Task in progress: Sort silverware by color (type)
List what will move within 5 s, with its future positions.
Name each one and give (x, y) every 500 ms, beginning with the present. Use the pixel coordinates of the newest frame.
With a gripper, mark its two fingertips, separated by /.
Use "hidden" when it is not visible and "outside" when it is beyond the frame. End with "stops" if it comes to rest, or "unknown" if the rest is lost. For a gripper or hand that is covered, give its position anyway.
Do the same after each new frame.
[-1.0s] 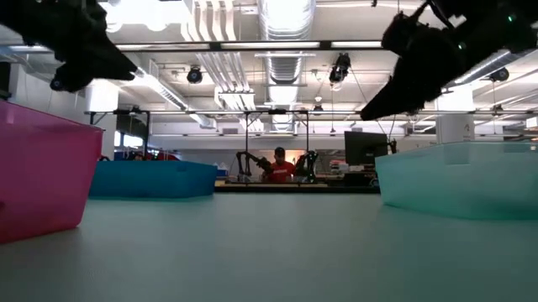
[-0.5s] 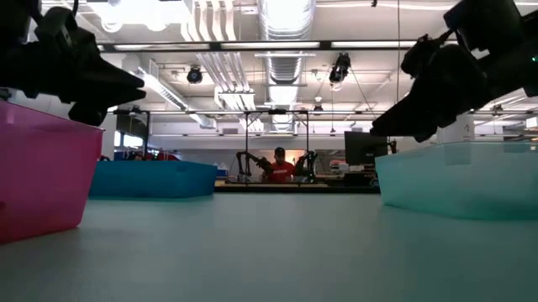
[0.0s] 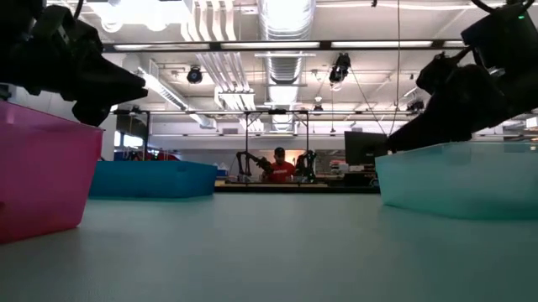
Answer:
robot's left gripper: (148, 91)/(146, 84) (147, 107)/(146, 100) (145, 119)/(143, 113) (144, 110)/(142, 103) (139, 66)/(136, 56) (131, 43)/(127, 32) (132, 48)/(128, 38) (134, 52)/(130, 41) (136, 57)/(132, 47) (137, 62)/(134, 52) (139, 69)/(136, 59)
robot's right gripper: (387, 142)/(385, 146) (396, 145)/(393, 149) (396, 155)/(395, 156) (396, 150)/(395, 152) (394, 78)/(392, 85) (417, 18)/(414, 29) outside/(432, 9) (431, 3)/(426, 15) stops

